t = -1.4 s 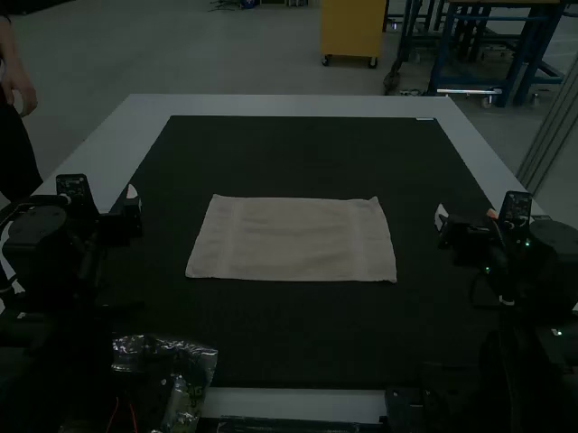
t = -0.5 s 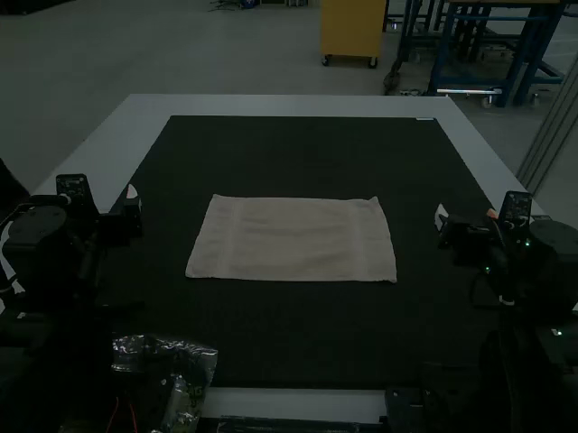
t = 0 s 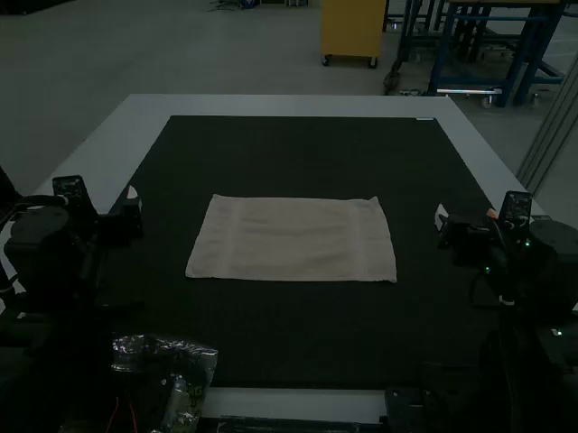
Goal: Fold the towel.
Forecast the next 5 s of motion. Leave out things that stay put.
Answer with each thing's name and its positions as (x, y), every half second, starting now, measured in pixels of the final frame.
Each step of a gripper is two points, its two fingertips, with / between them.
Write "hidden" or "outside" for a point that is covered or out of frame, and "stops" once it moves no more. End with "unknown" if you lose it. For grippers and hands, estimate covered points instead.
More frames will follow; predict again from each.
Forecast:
robot's left gripper: (77, 200)/(132, 190) (59, 170)/(120, 166) (46, 122)/(115, 127) (117, 153)/(163, 151) (155, 188)/(194, 188) (177, 210)/(211, 210) (184, 211)/(216, 212) (186, 210)/(216, 211) (205, 211)/(205, 211) (197, 198)/(197, 198) (192, 202)/(192, 202)
robot's right gripper: (440, 207)/(489, 207) (461, 180)/(520, 176) (476, 138)/(546, 120) (439, 136)/(487, 130) (412, 200)/(450, 198) (382, 210)/(416, 207) (366, 210)/(397, 206) (363, 210)/(391, 206) (375, 209)/(375, 209) (382, 190)/(382, 190) (392, 193)/(392, 193)

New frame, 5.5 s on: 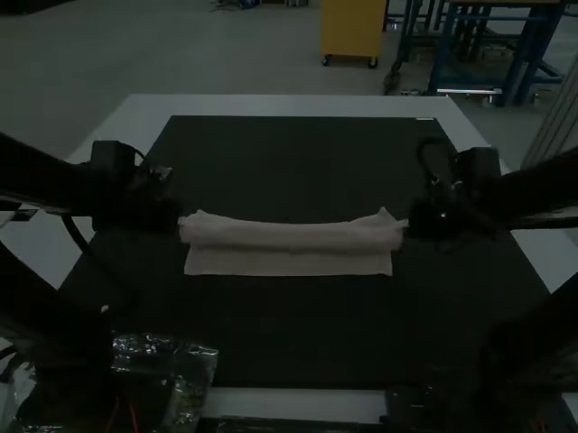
beige towel: (291, 247) (289, 257) (289, 257) (288, 255) (287, 252) (285, 250) (267, 252) (256, 253) (251, 253) stops
robot's left gripper: (184, 220)/(184, 220) (149, 232)/(186, 240) (130, 215)/(169, 217) (132, 216)/(171, 215) (132, 214)/(171, 213) (132, 210)/(171, 209) (131, 206)/(170, 206) (131, 207)/(170, 207) (127, 200)/(167, 200) (99, 193)/(142, 190) (99, 196)/(143, 193)
robot's right gripper: (397, 220)/(397, 220) (387, 246)/(419, 243) (378, 241)/(409, 236) (363, 253)/(393, 247) (380, 244)/(380, 244) (350, 213)/(350, 213) (287, 224)/(287, 224) (243, 228)/(243, 228) (214, 229)/(217, 228) (178, 215)/(197, 211) (216, 208)/(216, 208)

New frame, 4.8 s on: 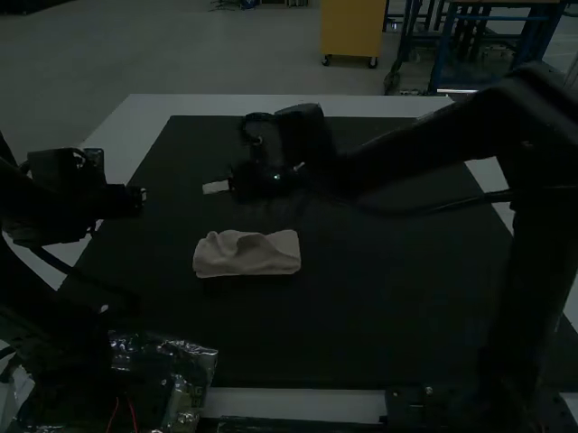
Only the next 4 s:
robot's left gripper: (99, 194)/(143, 191) (100, 199)/(144, 196) (100, 197)/(143, 194) (103, 203)/(146, 199) (102, 202)/(145, 197) (95, 183)/(141, 179) (97, 95)/(146, 91) (62, 37)/(123, 37) (11, 51)/(86, 54)
robot's right gripper: (205, 186)/(205, 186) (225, 217)/(225, 217) (234, 225)/(234, 225) (235, 241)/(235, 241) (219, 272)/(219, 272) (225, 213)/(225, 213) (298, 63)/(326, 66) outside outside

